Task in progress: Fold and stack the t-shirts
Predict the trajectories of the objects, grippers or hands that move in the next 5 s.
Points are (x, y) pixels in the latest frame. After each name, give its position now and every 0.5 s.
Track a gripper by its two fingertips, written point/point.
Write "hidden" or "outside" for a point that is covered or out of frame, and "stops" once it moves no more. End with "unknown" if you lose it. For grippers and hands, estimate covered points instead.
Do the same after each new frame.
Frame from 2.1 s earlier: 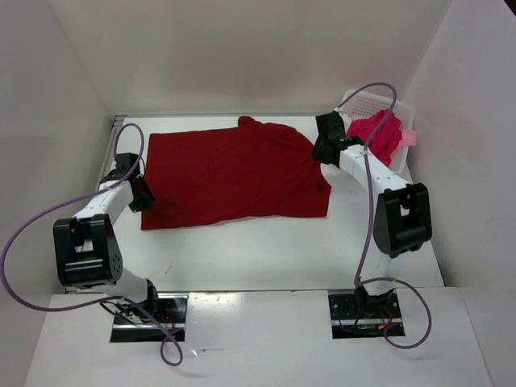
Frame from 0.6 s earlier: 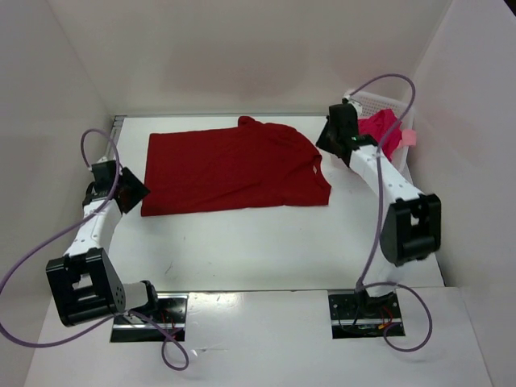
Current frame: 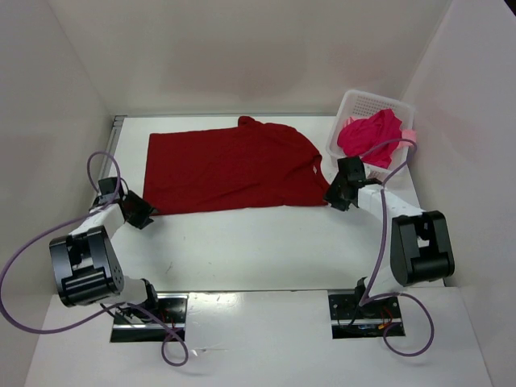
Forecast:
dark red t-shirt: (233, 169) (233, 169) (229, 179) (236, 193) (237, 195) (238, 195) (237, 195) (235, 207) (232, 220) stops
robot's left gripper: (152, 219)/(157, 212) (150, 214)/(152, 211) (140, 221)/(140, 221) (138, 238)/(141, 230) (135, 202)/(137, 200) (199, 198)/(199, 198) (178, 185)/(179, 184) (173, 172)/(175, 170) (159, 171)/(165, 166) (210, 157)/(219, 153) (234, 161)/(246, 156)
robot's right gripper: (325, 200)/(332, 204) (323, 199)/(327, 202) (329, 208)/(329, 208) (337, 217)/(337, 217) (334, 201)/(334, 201) (255, 212)/(255, 212) (230, 227)/(230, 227) (214, 247)/(214, 247) (234, 204)/(237, 204) (285, 159)/(290, 160) (282, 163)/(283, 163)

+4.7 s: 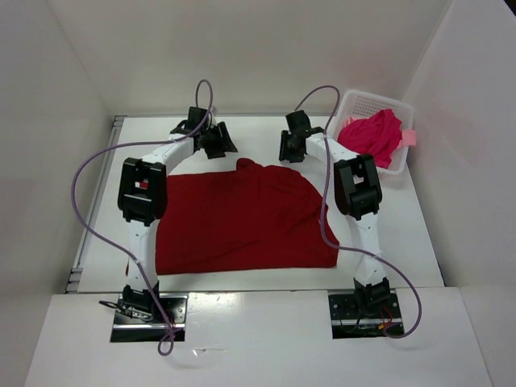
robot's left gripper: (226, 155)/(237, 151) (240, 164)/(253, 159) (240, 162)/(253, 158) (251, 164)/(254, 163) (237, 159)/(247, 157) (225, 179)/(239, 177) (218, 178)/(232, 175) (217, 179)/(230, 176) (216, 181)/(230, 177) (217, 181)/(231, 177) (189, 161)/(202, 155)
robot's right gripper: (281, 160)/(289, 161) (279, 165)/(287, 166) (281, 168)/(282, 168) (282, 168)/(282, 168) (288, 207)/(288, 207) (282, 182)/(287, 183) (275, 180)/(281, 181) (282, 181)/(290, 183) (285, 183)/(292, 185) (282, 186)/(282, 186) (291, 139)/(291, 139)

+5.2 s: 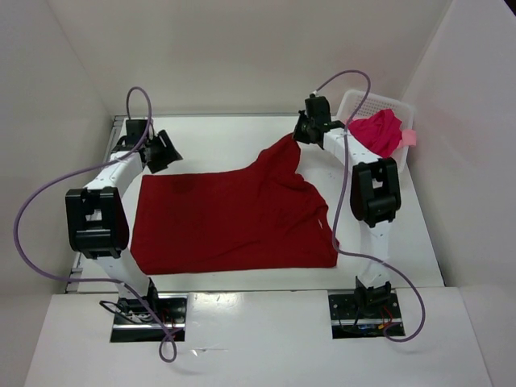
dark red t-shirt: (235, 215) (235, 217) (235, 216) (235, 216) (235, 216) (235, 216) (235, 215) (234, 216) (233, 217) (233, 221) (234, 230)
robot's left gripper: (168, 166)/(181, 158) (144, 181)/(156, 174) (136, 172)/(144, 168) (143, 173)/(143, 173) (140, 165)/(140, 165) (138, 176)/(149, 170) (138, 176)/(148, 170) (140, 177)/(147, 172) (144, 175)/(144, 175) (136, 177)/(136, 177) (137, 191)/(137, 191)
robot's right gripper: (294, 137)/(294, 137) (290, 149)/(290, 149) (290, 149)/(290, 149) (289, 147)/(289, 147) (288, 145)/(288, 145) (292, 143)/(292, 143) (286, 138)/(286, 138) (286, 143)/(286, 143) (289, 156)/(289, 156) (298, 158)/(298, 158) (321, 191)/(321, 191)

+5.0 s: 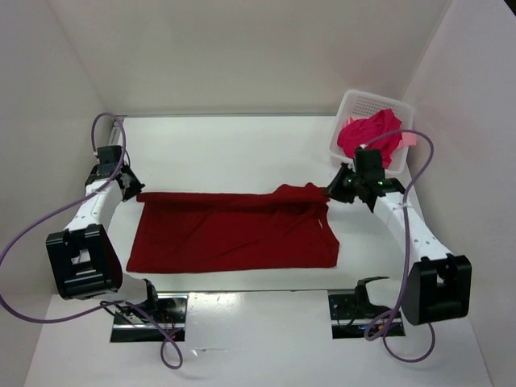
robot's left gripper: (137, 192)/(137, 192) (135, 204)/(135, 204) (128, 203)/(135, 198) (145, 201)/(152, 197) (154, 204)/(161, 201) (159, 202)/(166, 199) (159, 202)/(166, 199) (159, 201)/(166, 198) (159, 200)/(166, 197) (186, 188)/(197, 185) (181, 203)/(192, 199)
robot's right gripper: (323, 193)/(323, 193) (323, 220)/(323, 220) (317, 223)/(322, 229) (295, 208)/(296, 209) (278, 213)/(285, 214) (280, 217)/(281, 217) (275, 219)/(275, 219) (269, 247)/(269, 247) (268, 250)/(272, 250) (319, 190)/(324, 192) (317, 192)/(322, 195)

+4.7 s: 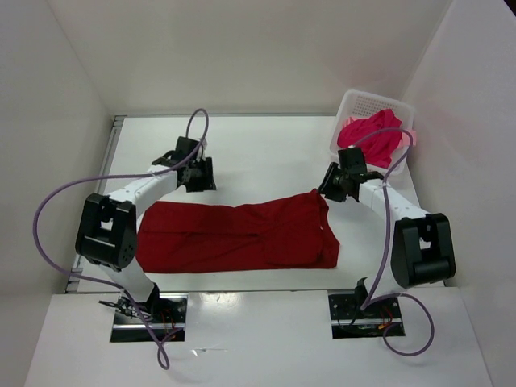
dark red t-shirt: (236, 235) (236, 235) (236, 235) (236, 232) (236, 231) (232, 226) (218, 211) (204, 195) (196, 186) stops
robot's left gripper: (202, 189)/(214, 188) (174, 207)/(185, 203) (165, 208)/(174, 202) (154, 206)/(162, 199) (161, 193)/(170, 187) (179, 194)/(189, 190) (180, 189)/(190, 185) (180, 175)/(187, 172) (180, 167)/(181, 166) (175, 180)/(180, 177) (178, 180)/(183, 178)
robot's right gripper: (318, 192)/(325, 195) (315, 192)/(319, 194) (317, 197)/(317, 197) (323, 196)/(323, 196) (327, 180)/(329, 181) (274, 222)/(274, 222) (233, 175)/(234, 175) (237, 155)/(238, 155) (201, 231)/(210, 231) (184, 238)/(184, 238) (188, 225)/(196, 228)

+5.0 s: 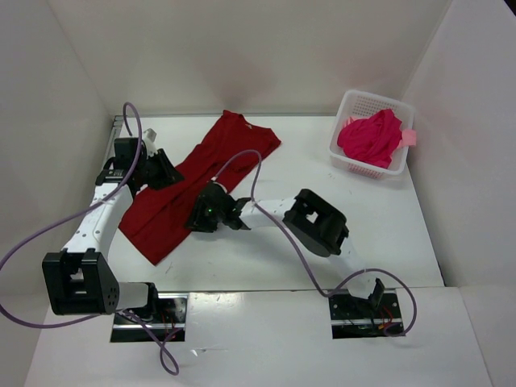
dark red t-shirt: (196, 186) (228, 189) (234, 195) (235, 195) (235, 195) (235, 195) (235, 195) (243, 193) (249, 195) (249, 196) (247, 199)
robot's left gripper: (178, 180)/(183, 178) (191, 185)/(201, 182) (204, 153)/(216, 148) (213, 139)/(213, 139) (188, 165)/(201, 158) (188, 211)/(189, 210) (195, 224)/(202, 219) (197, 253)/(218, 243) (206, 269)/(216, 263) (220, 272)/(224, 270) (221, 269)/(221, 269)
robot's right gripper: (186, 227)/(192, 229) (253, 225)/(253, 225) (266, 231)/(271, 233) (268, 240)/(275, 242) (265, 264)/(275, 267) (261, 266)/(269, 269) (261, 268)/(267, 271) (282, 251)/(282, 251) (292, 267)/(292, 267) (288, 265)/(289, 266) (282, 268)/(282, 268)

